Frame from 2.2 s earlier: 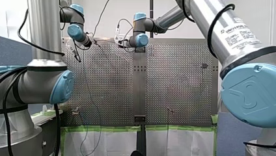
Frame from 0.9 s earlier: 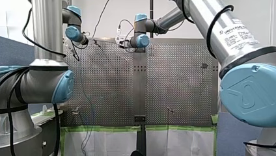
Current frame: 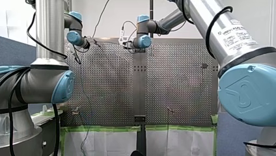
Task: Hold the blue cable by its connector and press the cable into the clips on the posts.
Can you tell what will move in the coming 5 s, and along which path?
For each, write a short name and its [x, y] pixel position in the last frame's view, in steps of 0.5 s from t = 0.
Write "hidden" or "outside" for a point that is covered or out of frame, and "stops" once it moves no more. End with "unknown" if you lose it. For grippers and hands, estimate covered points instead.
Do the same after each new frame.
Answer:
blue cable: [89, 97] [88, 97] [88, 96] [88, 96] [89, 96] [91, 96] [95, 96] stops
robot's left gripper: [87, 45] [88, 44] [86, 43] [86, 47] [86, 49] [86, 49] [91, 47] [91, 47] [92, 36] [91, 41] [90, 41]

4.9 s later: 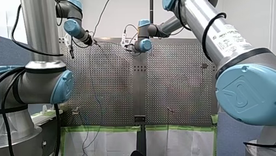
robot's left gripper: [90, 41] [91, 40] [92, 40] [93, 40] [94, 40] [100, 35] [103, 37] [104, 40] [106, 41] [104, 40] [106, 42]

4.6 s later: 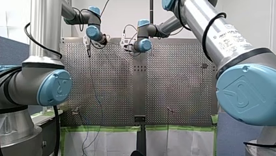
blue cable: [96, 95] [95, 95] [95, 95] [94, 95] [94, 95] [89, 93] [88, 88] [86, 82] [83, 78] [81, 74] [80, 70]
robot's left gripper: [105, 41] [106, 43] [105, 43] [105, 44] [105, 45] [107, 49] [112, 60] [113, 71] [115, 79] [117, 89] [122, 88]
robot's right gripper: [126, 47] [126, 48] [126, 48] [126, 48] [126, 49] [128, 57] [132, 66] [135, 72] [140, 78] [144, 84] [148, 90]

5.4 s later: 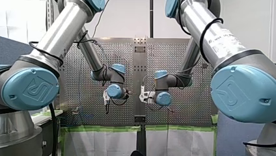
blue cable: [79, 67] [82, 61] [88, 59] [94, 61] [99, 65] [103, 68] [104, 71] [106, 74] [106, 75] stops
robot's left gripper: [126, 94] [129, 100] [134, 107] [140, 116] [146, 116] [153, 116] [155, 125] [159, 124] [162, 116] [161, 115] [160, 114]
robot's right gripper: [151, 97] [160, 114] [167, 115] [174, 115] [181, 114] [183, 112] [185, 112] [186, 112] [187, 111] [189, 114] [191, 116]

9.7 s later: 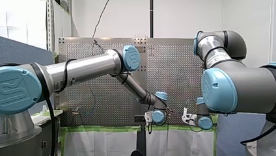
robot's left gripper: [164, 114] [162, 113] [162, 112] [160, 110] [158, 109] [157, 109] [156, 110] [154, 107] [155, 112] [160, 114] [169, 122]
robot's right gripper: [193, 118] [193, 117] [193, 116] [193, 113] [193, 112] stops

